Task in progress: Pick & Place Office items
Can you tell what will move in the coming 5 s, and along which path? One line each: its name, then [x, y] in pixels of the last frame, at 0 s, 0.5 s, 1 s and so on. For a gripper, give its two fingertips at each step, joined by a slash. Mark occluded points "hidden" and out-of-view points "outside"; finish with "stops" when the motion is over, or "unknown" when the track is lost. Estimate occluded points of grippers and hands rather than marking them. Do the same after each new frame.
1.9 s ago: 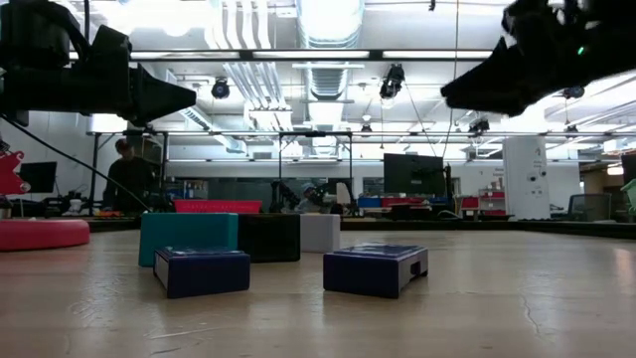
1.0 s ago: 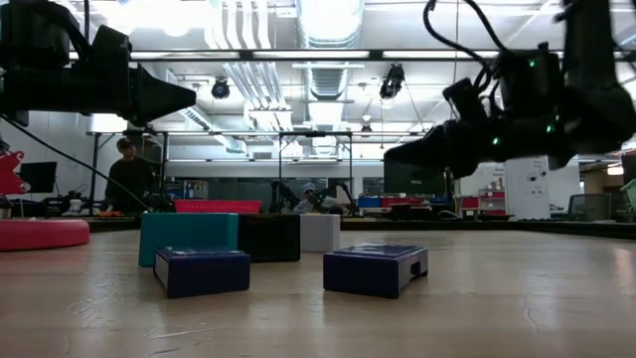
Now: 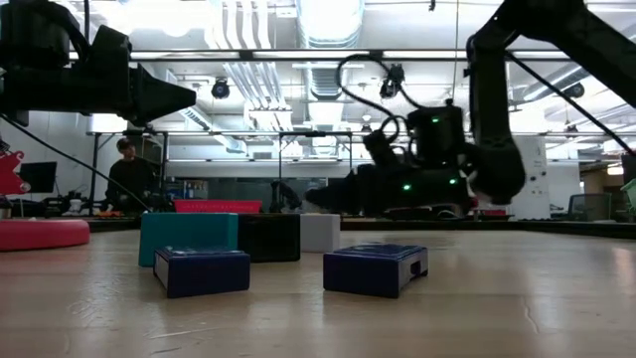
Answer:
robot's left gripper: [197, 102]/[197, 97] [197, 102]/[197, 97] [197, 102]/[197, 97] [197, 102]/[197, 97] [197, 102]/[197, 97] [197, 102]/[197, 97] [197, 102]/[197, 97] [197, 102]/[197, 97] [196, 113]/[197, 106] [194, 152]/[193, 147] [212, 181]/[212, 178]
robot's right gripper: [308, 198]/[314, 198] [270, 203]/[277, 205] [242, 207]/[248, 209] [238, 208]/[244, 208] [274, 215]/[277, 217] [298, 210]/[300, 211] stops

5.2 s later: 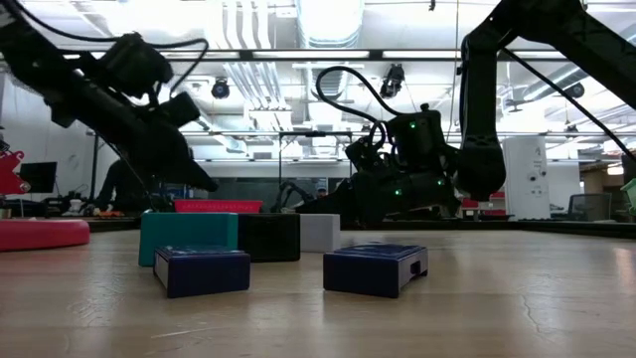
robot's left gripper: [218, 191]/[217, 191] [225, 222]/[222, 227] [229, 229]/[226, 235] [231, 227]/[228, 232] [233, 225]/[230, 229] stops
robot's right gripper: [298, 211]/[300, 211] [298, 211]/[300, 211] [297, 210]/[299, 211] [292, 203]/[294, 204] [279, 185]/[282, 187] [258, 158]/[264, 162] [255, 194]/[260, 193] [284, 189]/[286, 188] [328, 151]/[329, 154] [338, 148]/[338, 150] [338, 148]/[338, 150]

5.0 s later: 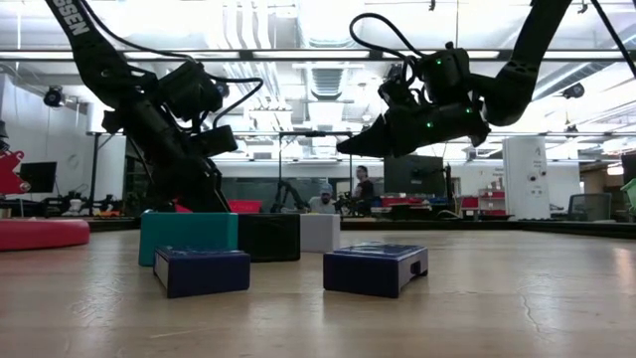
small black and white office item: hidden hidden [297, 176] [312, 183] [337, 196] [338, 193] [338, 193] [335, 188] [342, 178] [350, 166] [353, 161]
robot's left gripper: [235, 224]/[232, 228] [250, 212]/[246, 212] [294, 169]/[291, 166] [330, 187]/[330, 186] [342, 195]/[342, 193] [344, 190]/[346, 185] [343, 190]/[346, 186] [343, 181]/[345, 193] [344, 168]/[349, 184] [353, 153]/[360, 168] [354, 152]/[361, 168]
robot's right gripper: [338, 148]/[338, 150] [338, 148]/[338, 150] [338, 148]/[338, 150] [338, 148]/[338, 150] [338, 148]/[338, 150] [338, 148]/[338, 150] [336, 144]/[338, 153] [341, 145]/[343, 171] stops

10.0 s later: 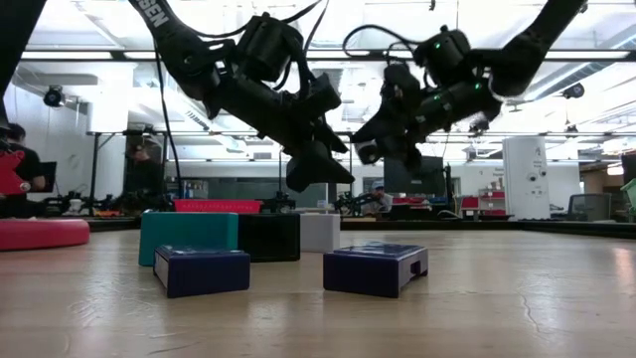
small black and white office item: [370, 151] [416, 120] [491, 105] [566, 90] [611, 81] hidden hidden hidden hidden hidden hidden
robot's right gripper: [352, 141]/[355, 153] [398, 114]/[402, 127] [461, 83]/[467, 97] [539, 80]/[552, 95] outside outside outside outside outside outside outside

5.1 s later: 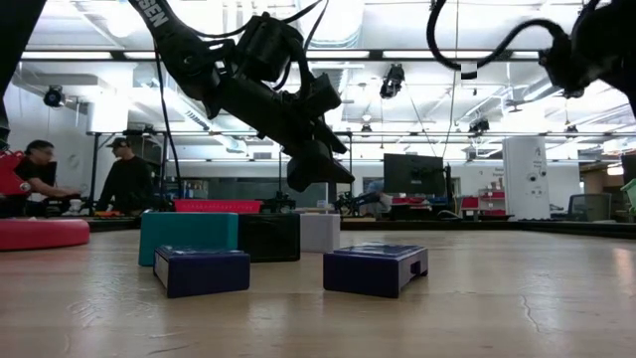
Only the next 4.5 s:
robot's left gripper: [346, 150]/[353, 178] [346, 150]/[353, 179] [346, 150]/[353, 179] [346, 150]/[353, 179] [346, 150]/[353, 179] [346, 150]/[353, 179] [346, 150]/[353, 178] [345, 149]/[358, 172] [346, 154]/[359, 174] [278, 113]/[294, 102]
robot's right gripper: outside [526, 88]/[541, 102] [440, 79]/[446, 92] [435, 88]/[435, 99] [436, 99]/[438, 106] [439, 114]/[442, 122] stops

